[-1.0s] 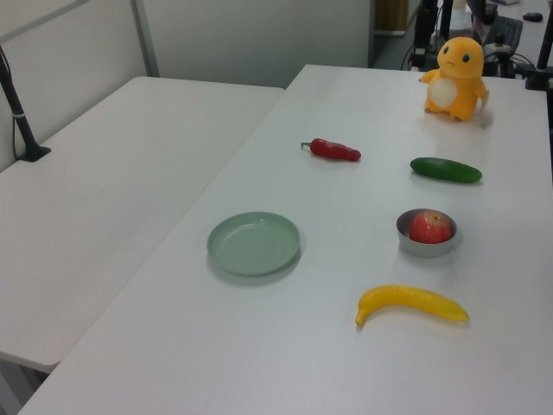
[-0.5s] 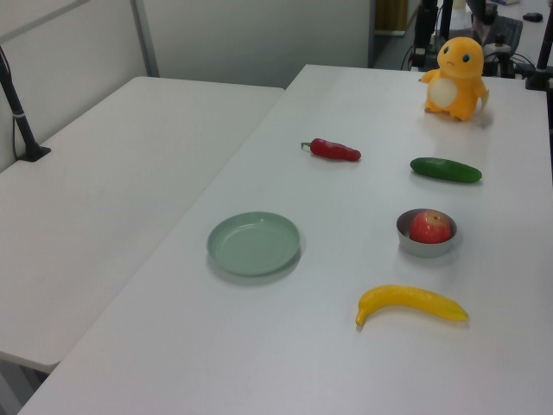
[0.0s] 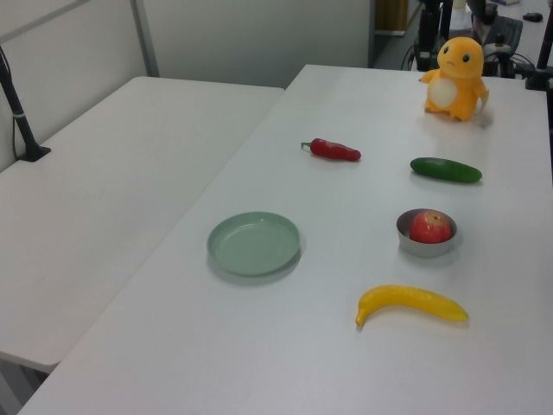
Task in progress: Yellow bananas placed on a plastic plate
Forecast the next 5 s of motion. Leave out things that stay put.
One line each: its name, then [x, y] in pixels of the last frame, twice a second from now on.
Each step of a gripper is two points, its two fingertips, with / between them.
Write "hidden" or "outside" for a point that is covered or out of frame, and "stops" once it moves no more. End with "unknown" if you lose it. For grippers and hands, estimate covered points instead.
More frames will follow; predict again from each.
yellow banana: [410, 301] [410, 301] [410, 301] [410, 301] [410, 301] [410, 301] [410, 301] [412, 298] [407, 292] [363, 246] [304, 195]
gripper: [426, 55]/[423, 70] [454, 76]/[462, 89] [474, 132]/[492, 146] [471, 173]/[493, 191] [442, 212]/[454, 238] [417, 253]/[421, 282] [411, 276]/[413, 306] [412, 289]/[413, 303] [408, 287]/[409, 297] [365, 243]/[364, 251] [308, 192]/[304, 198]

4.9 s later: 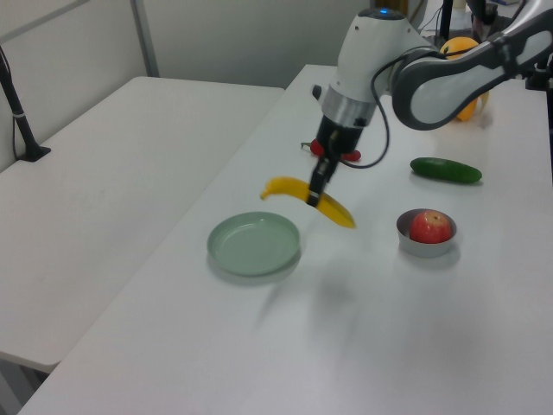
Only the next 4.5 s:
yellow banana: [310, 196] [274, 191] [260, 204] [251, 221] [251, 232] stops
gripper: [315, 198]/[312, 204] [273, 184]/[268, 189] [264, 210]/[259, 215] [263, 213]/[258, 218] [266, 204]/[253, 217] [272, 157]/[255, 170] [351, 82]/[333, 97] [423, 44]/[404, 59] [425, 56]/[409, 71] [412, 57]/[405, 72]

